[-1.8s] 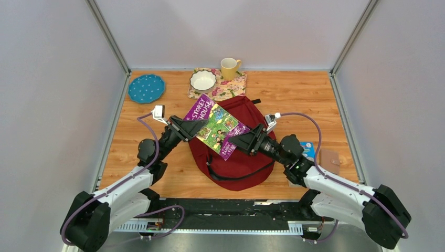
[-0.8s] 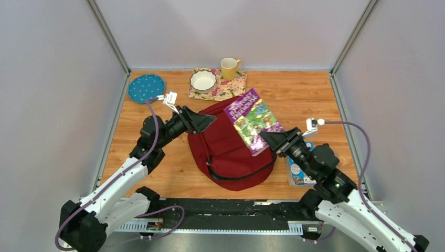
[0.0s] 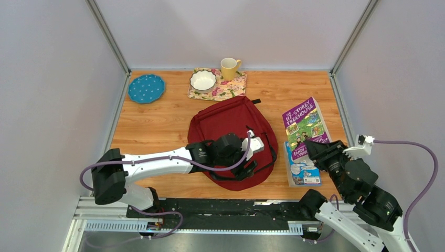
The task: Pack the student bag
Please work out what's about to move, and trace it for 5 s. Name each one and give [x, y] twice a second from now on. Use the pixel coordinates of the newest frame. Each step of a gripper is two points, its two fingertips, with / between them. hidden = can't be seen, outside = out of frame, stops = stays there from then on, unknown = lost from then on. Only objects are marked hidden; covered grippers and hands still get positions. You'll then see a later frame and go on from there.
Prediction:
purple book: [306, 129] [302, 131] [300, 134] [304, 141] [308, 147] [275, 162] [249, 160] [243, 153] [238, 146] [236, 143] hidden
robot's left gripper: [246, 161]/[253, 174] [252, 167]/[256, 175] [255, 171]/[255, 171] [252, 164]/[252, 164] [250, 135]/[250, 135] [247, 122]/[247, 122] [249, 124]/[249, 124] [249, 128]/[249, 128] [249, 130]/[249, 130] [248, 132]/[248, 132] [248, 134]/[248, 134]
robot's right gripper: [306, 141]/[309, 143] [299, 144]/[302, 146] [299, 144]/[302, 146] [300, 147]/[303, 149] [311, 159]/[313, 161] [288, 169]/[290, 171] [256, 165]/[258, 167] [250, 150]/[252, 153] [240, 142]/[241, 146] [239, 149]/[244, 158] [240, 153]/[241, 155]

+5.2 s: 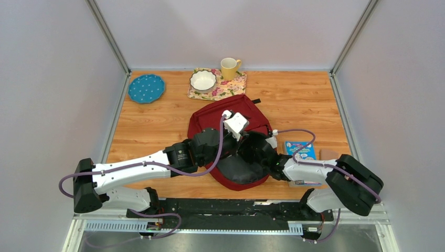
blue book: [303, 164] [303, 164] [303, 164] [303, 164] [303, 164] [303, 164] [303, 164] [303, 164] [303, 164] [302, 163] [294, 162]
robot's left gripper: [248, 134]/[248, 134] [246, 139]/[246, 139] [245, 139]/[245, 139] [240, 144]/[249, 155] [234, 146]/[244, 158] [229, 146]/[240, 157] [239, 143]/[250, 155] [269, 140]/[280, 152] [284, 157]/[295, 166] [282, 162]/[293, 168] [278, 161]/[291, 166]
robot's right gripper: [235, 146]/[236, 148] [231, 138]/[233, 143] [241, 142]/[249, 149] [276, 153]/[286, 160] [279, 143]/[297, 151] [257, 151]/[269, 161] [251, 155]/[264, 163] [312, 135]/[328, 152] [311, 149]/[325, 166] [304, 153]/[317, 169] [296, 153]/[307, 169]

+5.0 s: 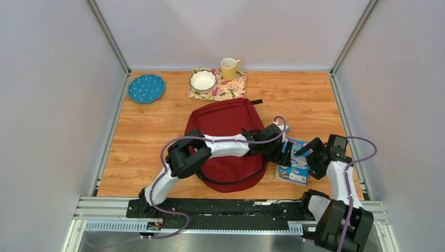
blue book: [294, 162] [293, 161] [292, 159] [292, 158] [292, 158] [292, 157] [292, 156] [291, 149] [282, 136] [269, 136] [271, 138]
robot's left gripper: [278, 161]/[291, 166] [279, 161]/[284, 162] [279, 161]/[285, 162] [284, 156]/[289, 158] [283, 158]/[288, 160] [284, 158]/[286, 159] [286, 159]/[286, 159] [290, 155]/[290, 155] [263, 138]/[263, 138] [258, 143]/[258, 143] [257, 137]/[262, 143]
robot's right gripper: [296, 153]/[307, 169] [295, 154]/[306, 169] [294, 154]/[305, 169] [293, 153]/[304, 168] [293, 152]/[303, 167] [293, 152]/[303, 167] [293, 152]/[303, 167] [307, 131]/[319, 145] [290, 131]/[301, 139] [277, 134]/[282, 136] [275, 135]/[276, 135]

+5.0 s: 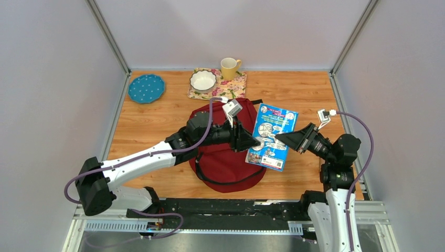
blue book: [272, 137] [262, 142] [256, 147] [251, 149] [247, 150] [231, 145] [225, 141] [225, 138] [229, 136] [253, 133] [297, 131]
robot's left gripper: [258, 139]/[261, 143] [249, 132]/[256, 140] [240, 128]/[243, 136] [243, 130]/[245, 138] [244, 140]/[245, 142] [227, 137]/[229, 138] [216, 134]/[217, 134] [218, 130]/[219, 131] [219, 130]/[220, 131] [217, 121]/[227, 125] [231, 158]/[239, 171]
robot's right gripper: [275, 135]/[276, 135] [266, 139]/[266, 139] [259, 144]/[259, 143] [255, 149]/[254, 148] [252, 148]/[252, 147] [257, 134]/[264, 136] [251, 155]/[255, 158] [238, 155]/[241, 158] [238, 150]/[238, 150] [267, 145]/[268, 146] [296, 148]/[299, 150]

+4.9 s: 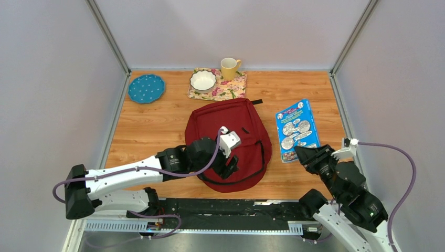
blue book: [298, 131] [291, 135] [287, 136] [285, 136] [288, 139] [281, 153] [262, 171] [250, 172] [239, 147] hidden hidden
robot's left gripper: [230, 156]/[239, 168] [236, 173]/[242, 188] [236, 176]/[240, 184] [238, 177]/[238, 177] [235, 156]/[235, 156] [233, 134]/[233, 134] [232, 128]/[232, 128] [235, 130]/[235, 130] [240, 136]/[240, 136] [245, 138]/[245, 138] [241, 140]/[241, 140]
robot's right gripper: [296, 147]/[298, 149] [289, 150]/[292, 152] [286, 151]/[289, 152] [285, 151]/[288, 152] [292, 155]/[295, 156] [282, 167]/[283, 168] [277, 187]/[277, 187] [260, 187]/[262, 188] [249, 157]/[249, 159] [241, 142]/[241, 145] [233, 140]/[236, 150]

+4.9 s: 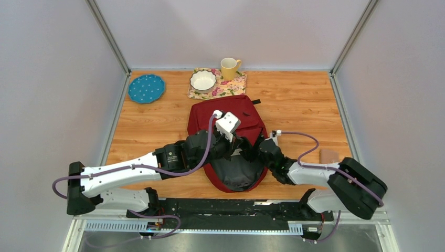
robot's left gripper: [243, 139]/[243, 139] [239, 141]/[239, 141] [240, 142]/[240, 142] [241, 143]/[241, 143] [239, 142]/[239, 142] [239, 142]/[239, 142] [237, 144]/[237, 144] [237, 148]/[237, 148] [240, 159]/[240, 159] [232, 166]/[242, 175] [205, 154]/[218, 161]
robot's right gripper: [235, 140]/[236, 145] [239, 144]/[242, 152] [239, 148]/[242, 152] [234, 147]/[237, 150] [240, 156]/[242, 158] [233, 142]/[235, 144] [251, 153]/[257, 157] [263, 162]/[276, 166] [273, 159]/[273, 159] [275, 161]/[275, 161] [260, 157]/[265, 158]

